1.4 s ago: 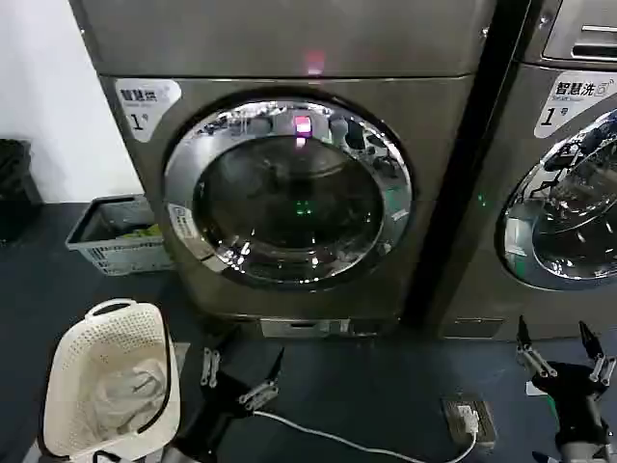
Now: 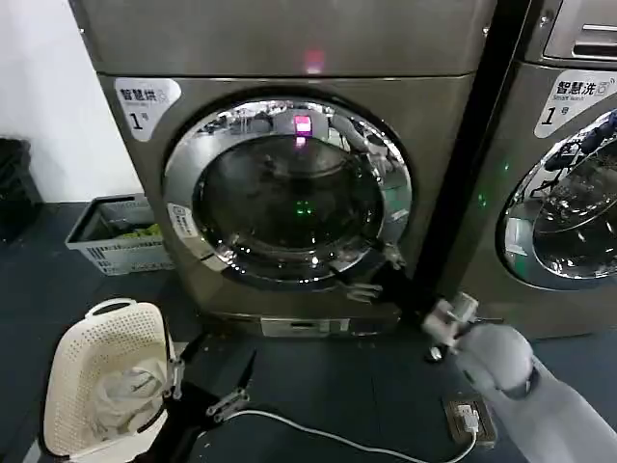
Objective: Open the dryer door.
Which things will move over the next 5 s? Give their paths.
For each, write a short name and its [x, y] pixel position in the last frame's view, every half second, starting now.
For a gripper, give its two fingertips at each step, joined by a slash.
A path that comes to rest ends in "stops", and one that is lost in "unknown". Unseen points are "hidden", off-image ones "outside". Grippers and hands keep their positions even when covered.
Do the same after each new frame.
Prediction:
round chrome and glass dryer door: [288, 192] [288, 192] [288, 192] [288, 192] [288, 192] [288, 192] [284, 200] [280, 223] [294, 259] [322, 280] [352, 295]
left gripper: [206, 331]/[255, 349] [203, 330]/[252, 349] [200, 328]/[249, 349] [196, 325]/[245, 347] [187, 324]/[238, 345] [170, 323]/[226, 342] [129, 320]/[183, 338] [58, 301]/[117, 308] [63, 275]/[120, 284] [150, 271]/[199, 297] [254, 273]/[294, 318]
right gripper: [329, 267]/[362, 235] [282, 254]/[323, 220] [240, 246]/[284, 209] [213, 244]/[250, 207] [195, 242]/[225, 208] [177, 250]/[207, 212] [170, 270]/[192, 225] [190, 312]/[197, 264] [249, 383]/[233, 325] outside outside

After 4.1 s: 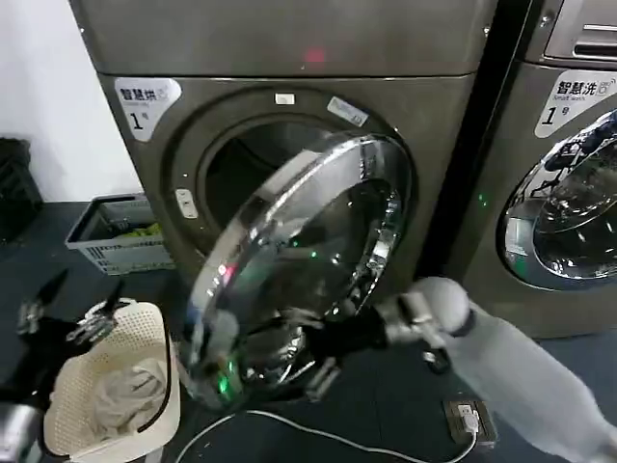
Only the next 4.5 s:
round chrome and glass dryer door: [298, 267] [328, 283] [358, 299] [453, 314] [521, 296] [536, 262] [534, 255] stops
left gripper: [67, 269]/[123, 280] [171, 271]/[218, 301] [275, 273]/[313, 322] [369, 281]/[401, 345] [450, 284]/[478, 346] [494, 283]/[520, 336] [418, 290]/[434, 344] [323, 304]/[323, 340] [203, 318]/[191, 325] [135, 317]/[125, 326]

